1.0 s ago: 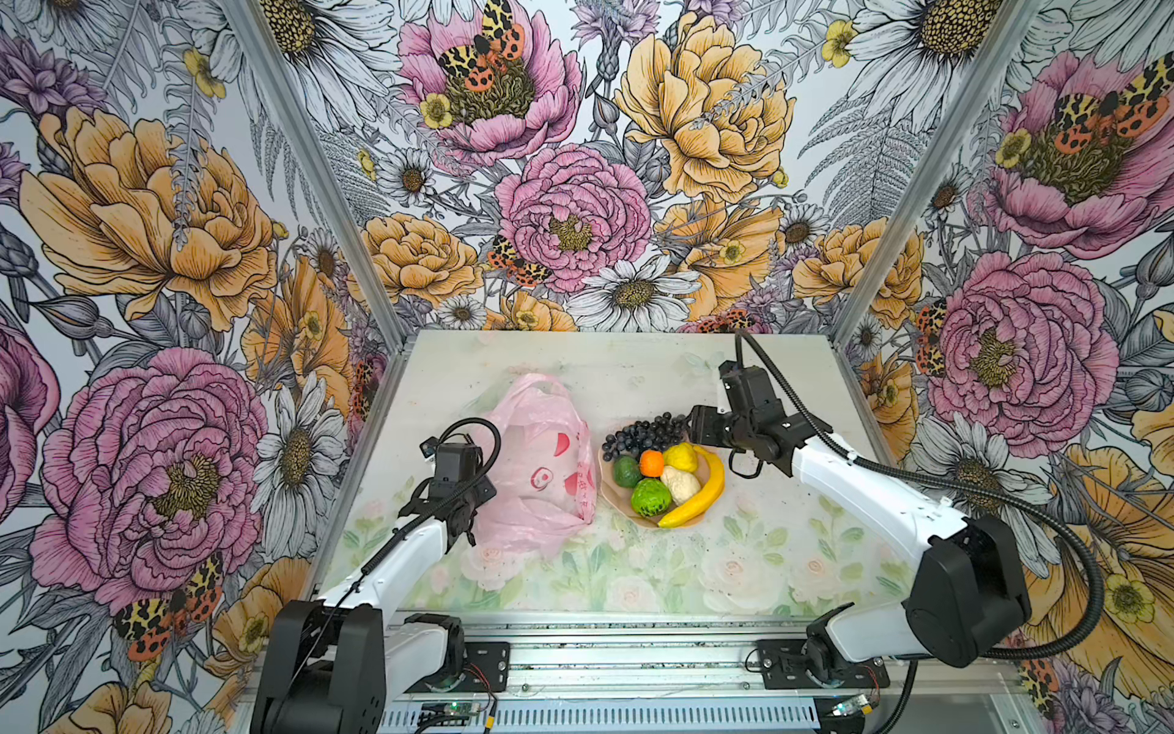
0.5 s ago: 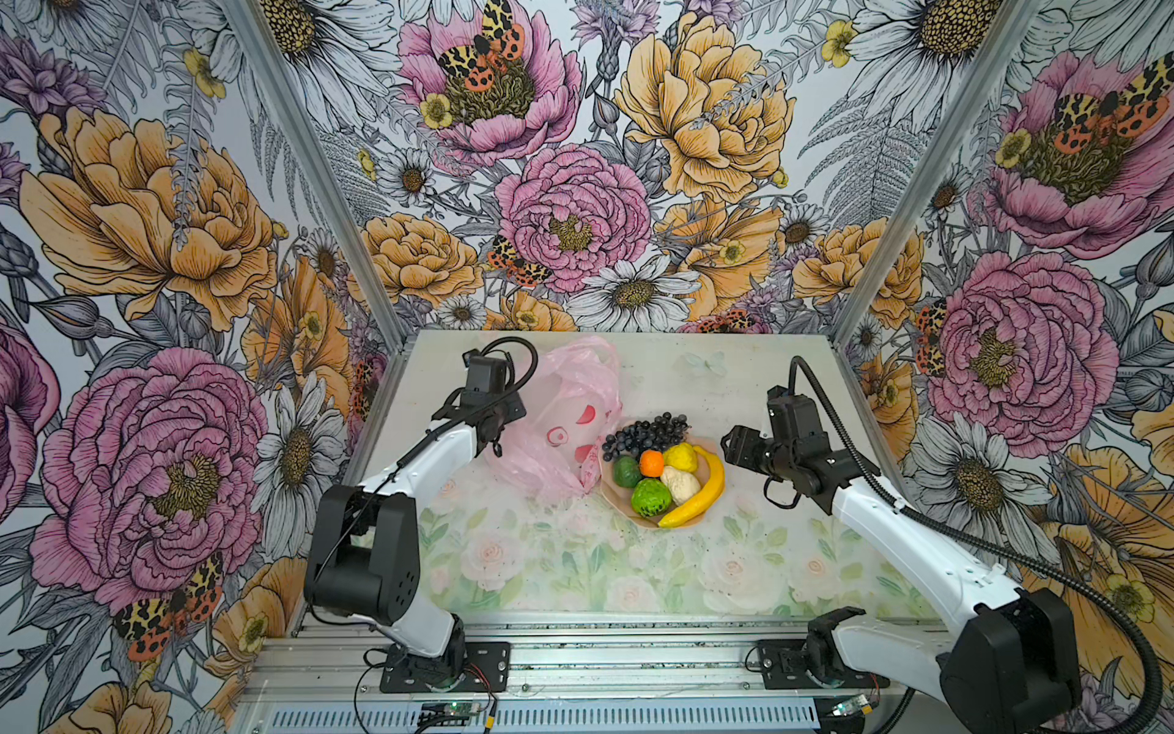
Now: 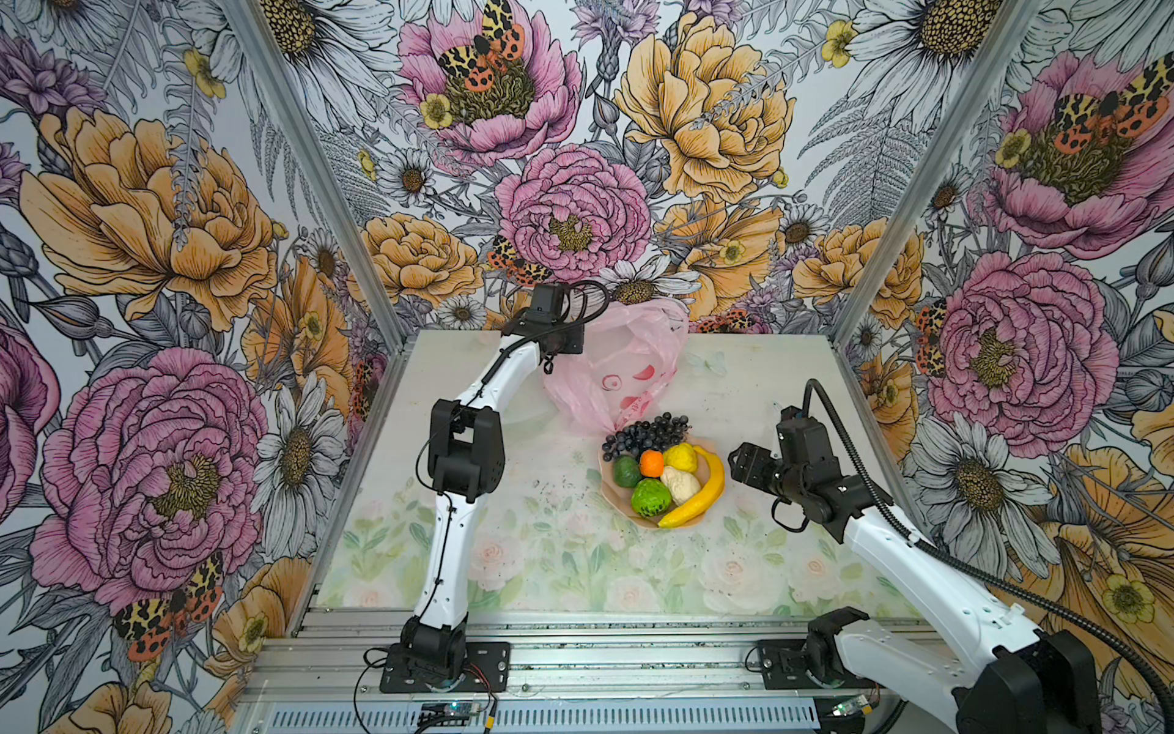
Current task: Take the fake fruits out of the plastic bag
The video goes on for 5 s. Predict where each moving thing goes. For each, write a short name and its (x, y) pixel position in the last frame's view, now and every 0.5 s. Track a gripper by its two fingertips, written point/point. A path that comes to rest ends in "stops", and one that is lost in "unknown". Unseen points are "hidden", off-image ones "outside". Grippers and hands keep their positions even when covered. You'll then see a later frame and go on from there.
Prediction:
pink plastic bag: (618, 365) (662, 374) stops
left gripper: (578, 336)/(580, 341) (626, 338)/(627, 343) (613, 349)/(621, 367) (560, 399)/(569, 421) (517, 441)/(530, 465) (513, 442)/(526, 466) (510, 442)/(523, 466) (507, 444)/(521, 468) (501, 443)/(518, 467) (483, 434)/(508, 450) (441, 424)/(482, 418)
right gripper: (732, 453)/(728, 468) (730, 455)/(726, 470) (733, 451)/(730, 465) (723, 451)/(719, 466) (705, 453)/(704, 467) (688, 452)/(694, 466) (674, 453)/(683, 468) (663, 452)/(672, 466) (673, 445)/(681, 459) (725, 428)/(727, 448) (779, 426)/(771, 452)

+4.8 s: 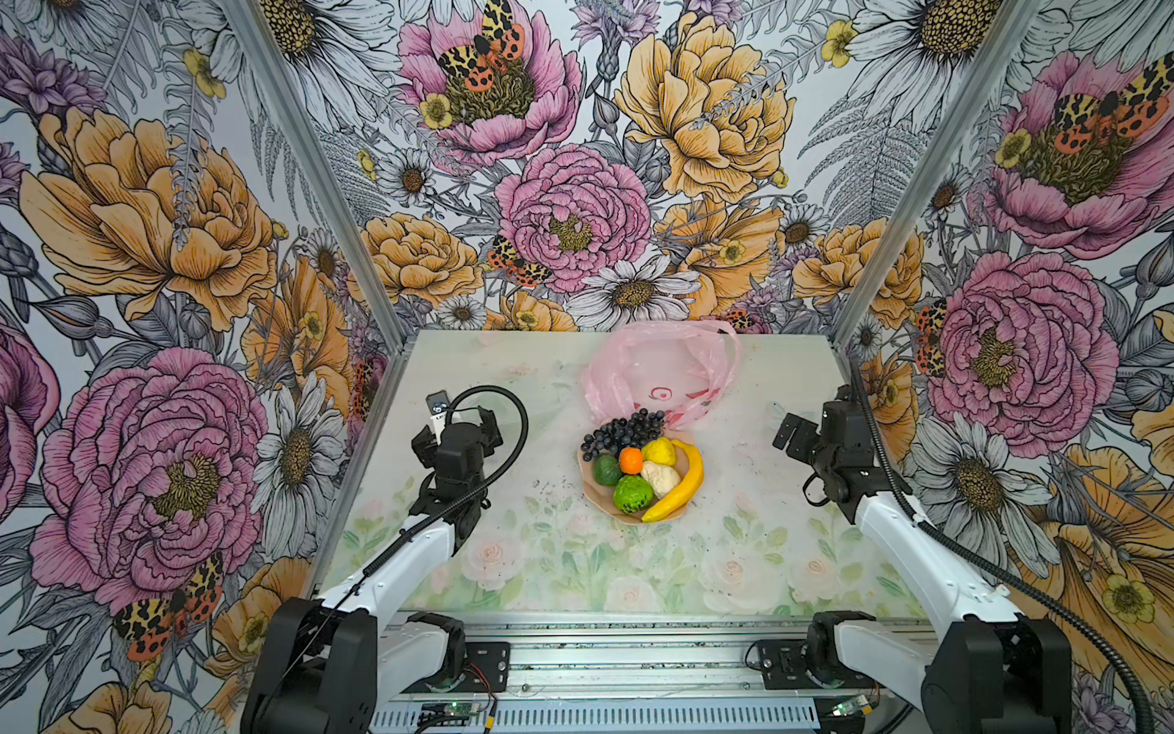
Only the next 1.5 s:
right gripper: (785, 417)/(774, 442) (770, 440)/(767, 466) (769, 433)/(802, 437) (772, 426)/(807, 433)

